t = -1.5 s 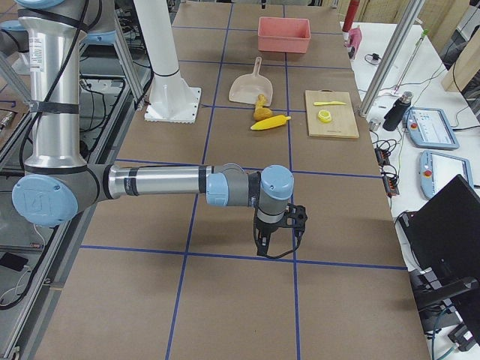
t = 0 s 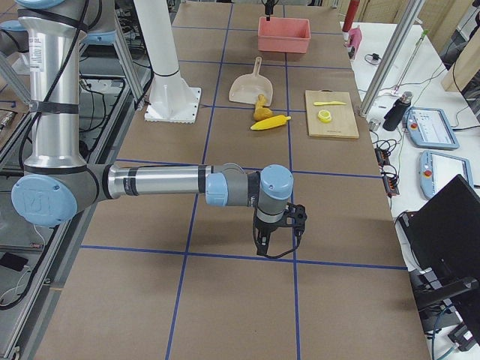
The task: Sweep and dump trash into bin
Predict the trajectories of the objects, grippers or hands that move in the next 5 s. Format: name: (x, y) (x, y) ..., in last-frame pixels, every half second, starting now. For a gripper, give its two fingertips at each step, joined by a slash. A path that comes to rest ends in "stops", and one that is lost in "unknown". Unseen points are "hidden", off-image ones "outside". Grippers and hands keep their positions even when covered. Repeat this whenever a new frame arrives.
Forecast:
beige hand brush with black bristles: hidden hidden hidden (253, 189) (253, 189) (253, 189) (253, 189) (255, 187) (259, 182) (263, 177) (272, 163)
robot's left gripper: (270, 16)/(267, 22) (265, 32)/(258, 38) (265, 41)/(252, 46) (271, 50)/(256, 53) (267, 58)/(252, 59) (266, 62)/(251, 63) (261, 66)/(247, 65) (259, 68)/(244, 66) (257, 68)/(242, 66) (255, 68)/(240, 66) (253, 69)/(238, 67)
robot's right gripper: (264, 226)/(261, 251) (272, 213)/(270, 238) (270, 185)/(269, 208) (254, 171)/(256, 191) (241, 171)/(242, 190) (236, 176)/(238, 195) (235, 179)/(236, 197) (233, 182)/(233, 195) (232, 185)/(232, 190) (237, 177)/(237, 183) (250, 165)/(251, 170)

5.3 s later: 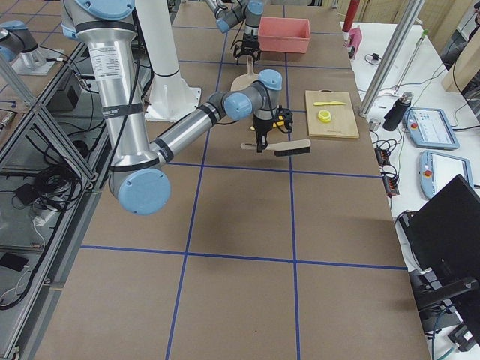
beige hand brush with black bristles: (280, 148) (265, 132) (263, 131) (262, 131) (259, 121) (256, 112) (254, 104) (251, 96) (249, 88) (247, 89) (245, 95)
yellow corn cob: (271, 122) (271, 122) (271, 122) (271, 122) (270, 116) (267, 108) (264, 101) (264, 96) stops
brown potato: hidden (263, 114) (263, 114) (263, 114) (261, 108) (256, 101) (252, 95) hidden hidden hidden (243, 85)
tan ginger root: hidden (261, 103) (261, 103) (261, 103) (260, 101) (261, 97) (262, 93) hidden hidden hidden (258, 85)
robot's right gripper: (258, 148)/(259, 153) (246, 133)/(248, 136) (243, 132)/(244, 134) (244, 132)/(245, 135) (240, 124)/(241, 127) (240, 113)/(241, 116) (234, 104)/(235, 107) (229, 96)/(229, 100) (230, 86)/(230, 90) (229, 85)/(229, 89) (228, 92)/(228, 96)

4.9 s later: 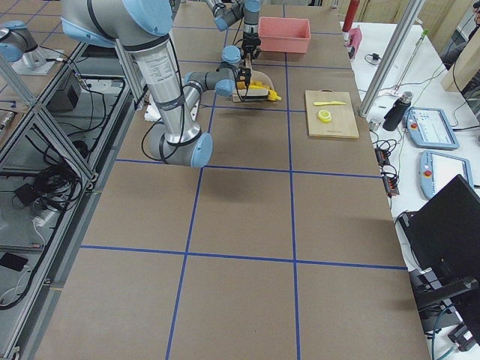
beige hand brush with black bristles: (246, 94) (242, 96) (243, 99) (250, 103) (257, 106) (257, 102) (256, 97) (248, 91) (244, 90) (245, 93) (246, 98)
yellow corn cob: (264, 94) (263, 96) (262, 97) (261, 96) (260, 95) (258, 93) (256, 91) (253, 89) stops
robot's right gripper: (228, 92)/(228, 96) (223, 93)/(223, 97) (223, 98)/(223, 102) (229, 105)/(230, 108) (239, 107)/(240, 110) (244, 108)/(245, 110) (239, 98)/(240, 101) (230, 93)/(231, 96) (227, 90)/(227, 93) (225, 94)/(226, 97) (223, 97)/(223, 100)

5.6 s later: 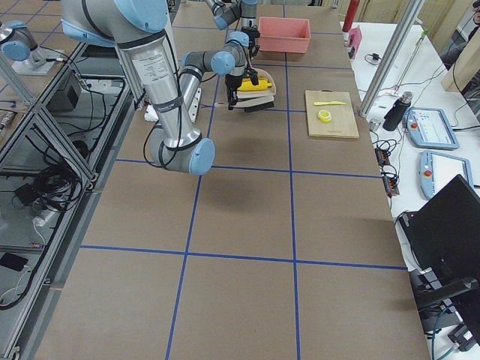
beige hand brush with black bristles: (248, 103) (254, 132) (259, 161) (251, 193) (240, 219) (241, 221) stops
beige dustpan: (253, 80) (267, 58) (280, 36) (287, 21) (286, 14) (286, 10) (285, 5) (286, 2) (288, 1) stops
yellow corn cob: (253, 85) (267, 61) (280, 38) (286, 24) (287, 17) (286, 12) (285, 7) (284, 4) stops
brown potato: hidden hidden (275, 25) (276, 20) (277, 13) (276, 9) (275, 4) (275, 2) (275, 0) hidden hidden
tan ginger root: (258, 79) (267, 55) (276, 31) (281, 16) (281, 9) (280, 5) (278, 1) hidden hidden hidden hidden
robot's left gripper: (247, 66)/(246, 66) (258, 49)/(258, 49) (266, 23)/(265, 23) (265, 8)/(265, 8) (266, 3)/(266, 3) outside outside outside outside outside outside
robot's right gripper: (230, 108)/(231, 111) (239, 128)/(240, 132) (243, 156)/(243, 161) (226, 191)/(226, 196) (216, 219)/(216, 224) (219, 223)/(219, 229) (222, 221)/(222, 229) (233, 210)/(233, 231) (256, 207)/(257, 229) (271, 218)/(270, 242) (279, 229)/(278, 254)

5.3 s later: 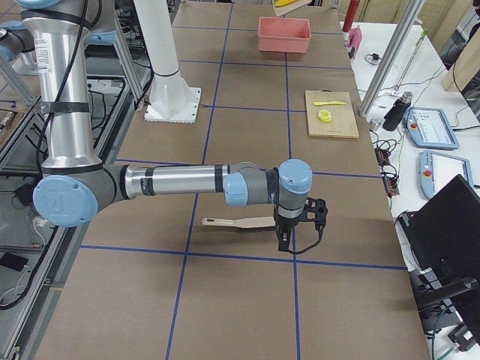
beige dustpan: (290, 0) (292, 0) (293, 0) (295, 0) (296, 0) (297, 0) (297, 2) (294, 7) (291, 13) (278, 33) (263, 57)
yellow corn cob: (286, 2) (287, 1) (289, 0) (290, 3) (290, 15) (290, 26) (289, 34) stops
robot's left gripper: outside outside outside outside outside outside outside outside outside (269, 16)/(269, 16) (257, 44)/(256, 44)
robot's right gripper: (283, 222)/(282, 247) (280, 224)/(282, 250) (276, 227)/(278, 254) (276, 228)/(278, 254) (275, 226)/(276, 253) (274, 226)/(275, 252) (274, 227)/(275, 253) stops

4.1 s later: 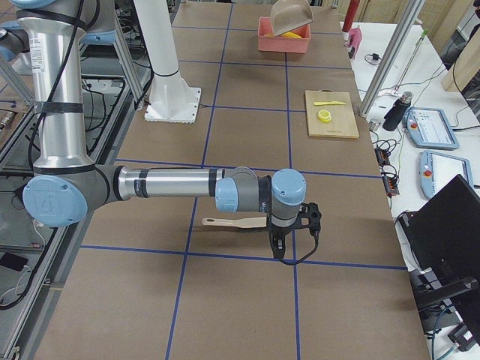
beige dustpan: (290, 14) (275, 37) (260, 61) (250, 78) (253, 82) (255, 86) stops
robot's left gripper: outside (267, 22)/(266, 22) (256, 48)/(255, 48) (254, 63)/(253, 63) (259, 66)/(259, 66) (260, 70)/(257, 70) (267, 66)/(252, 64) (279, 35)/(266, 38) (276, 7)/(271, 14) (269, 2)/(268, 8) outside/(267, 2)
robot's right gripper: (275, 226)/(277, 253) (275, 230)/(277, 256) (275, 230)/(276, 256) (274, 233)/(275, 259) (273, 233)/(274, 259) (270, 236)/(269, 263) (267, 237)/(266, 264) (265, 239)/(264, 267) stops

